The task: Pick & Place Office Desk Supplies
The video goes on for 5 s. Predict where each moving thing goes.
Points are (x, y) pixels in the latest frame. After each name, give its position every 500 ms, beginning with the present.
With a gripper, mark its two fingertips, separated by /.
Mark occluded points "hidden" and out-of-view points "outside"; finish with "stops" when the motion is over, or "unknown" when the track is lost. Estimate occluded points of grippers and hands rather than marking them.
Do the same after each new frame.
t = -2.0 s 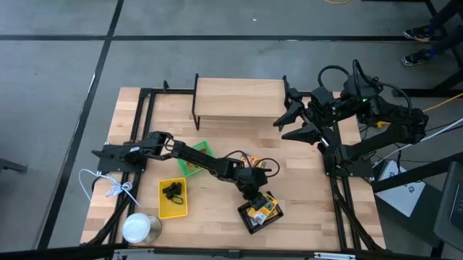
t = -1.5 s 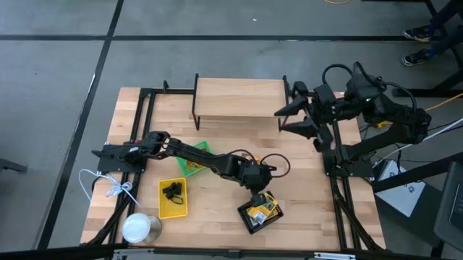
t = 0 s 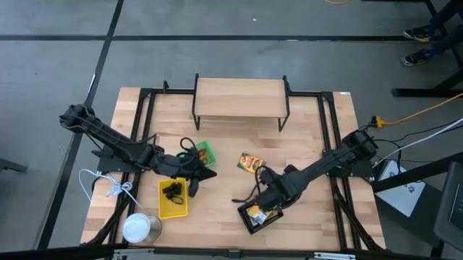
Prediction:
black plastic basket: (260, 212) (257, 220) (255, 222) (255, 222) (254, 223) (252, 221) stops
yellow crayon box: (263, 209) (259, 216) (258, 218) (257, 219) (256, 220) (253, 220) stops
robot's left gripper: (217, 174)/(217, 174) (216, 176)/(216, 176) (222, 184)/(222, 184) (224, 181)/(224, 181) (224, 182)/(224, 182) (224, 183)/(224, 183) (224, 182)/(224, 182) (224, 159)/(224, 159) (233, 160)/(233, 160) (249, 169)/(249, 169) (250, 169)/(250, 169)
robot's right gripper: (275, 188)/(277, 186) (270, 197)/(270, 197) (266, 199)/(266, 199) (257, 203)/(258, 203) (258, 214)/(258, 214) (246, 222)/(246, 222) (231, 209)/(231, 209) (266, 171)/(267, 170) (278, 164)/(278, 164) (289, 150)/(289, 150) (293, 149)/(293, 149)

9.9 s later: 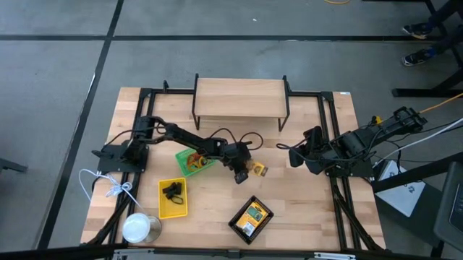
yellow crayon box: (255, 167) (257, 163) (258, 162) (258, 162) (258, 162) (261, 162) stops
robot's left gripper: (248, 172)/(248, 172) (255, 165)/(255, 165) (256, 162)/(256, 162) (256, 160)/(256, 160) (253, 160)/(253, 160) (250, 176)/(250, 176) (248, 179)/(248, 179) (251, 165)/(251, 165) (255, 157)/(255, 157) stops

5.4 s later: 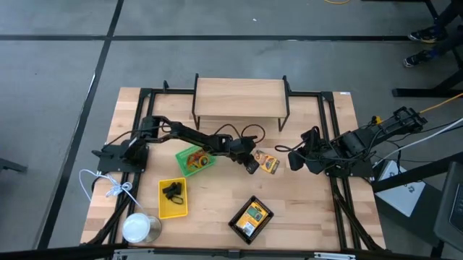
yellow crayon box: (265, 162) (266, 164) (263, 173) (263, 173) (263, 173) (263, 173) (263, 173) (263, 172) (262, 172) (260, 173) (260, 187)
robot's left gripper: (249, 174)/(249, 174) (248, 178)/(248, 178) (243, 185)/(243, 185) (250, 177)/(250, 177) (255, 164)/(256, 166) (241, 149)/(242, 155) stops
robot's right gripper: (291, 153)/(291, 153) (287, 157)/(287, 157) (285, 148)/(285, 148) (277, 168)/(281, 166) (270, 188)/(278, 188) (263, 189)/(271, 189) (268, 186)/(276, 186) (264, 181)/(270, 182) (267, 181)/(267, 181) (267, 173)/(267, 173) (260, 179)/(260, 179)

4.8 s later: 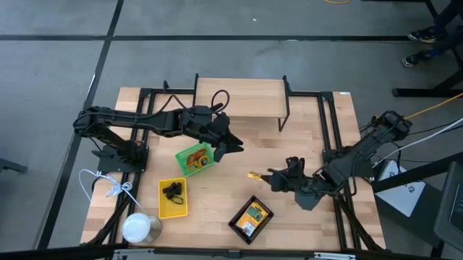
black plastic basket: (251, 220) (251, 220) (251, 220) (250, 219) (249, 218) (250, 219) (250, 219) (250, 219) (250, 212) (250, 208) (250, 208)
yellow crayon box: (258, 177) (263, 201) (255, 205) (250, 210) (251, 212) (254, 210) (257, 208) (255, 209) (249, 208) stops
robot's left gripper: (242, 148)/(242, 153) (243, 147)/(243, 152) (243, 147)/(243, 152) (243, 147)/(243, 152) (243, 147)/(243, 153) (243, 148)/(243, 153) (242, 150)/(242, 155) (242, 151)/(242, 155) (242, 151)/(242, 156) (242, 146)/(242, 152) (207, 117)/(211, 122)
robot's right gripper: (262, 176)/(262, 176) (266, 198)/(266, 198) (252, 207)/(252, 207) (255, 211)/(255, 211) (255, 213)/(255, 213) (257, 213)/(257, 213) (261, 207)/(261, 207) (260, 207)/(260, 207) (248, 212)/(250, 211) (242, 210)/(249, 209) (252, 179)/(259, 175)

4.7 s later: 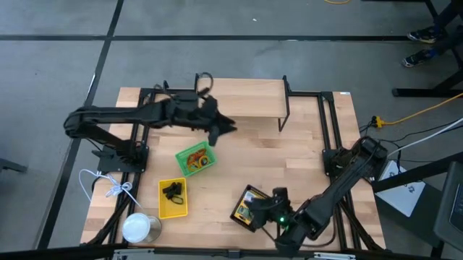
green basket with tape dispensers: (195, 159) (195, 159) (195, 159) (195, 159) (195, 159) (195, 159) (196, 159) (197, 159) (211, 142) (224, 125) (224, 110)
robot's left gripper: (236, 129)/(237, 134) (195, 123)/(200, 128) (195, 153)/(200, 158) (204, 173)/(208, 179) (203, 167)/(208, 176) (197, 167)/(200, 175) (203, 172)/(205, 178) (205, 172)/(205, 172) (222, 170)/(223, 170) (232, 132)/(233, 133) (228, 113)/(228, 113)
robot's right gripper: (245, 200)/(251, 197) (258, 166)/(265, 160) (264, 150)/(271, 143) (263, 153)/(270, 145) (263, 154)/(269, 147) (263, 152)/(270, 145) (263, 151)/(270, 145) (264, 148)/(271, 142) (301, 141)/(304, 131) (325, 163)/(321, 150) (325, 153)/(322, 140)

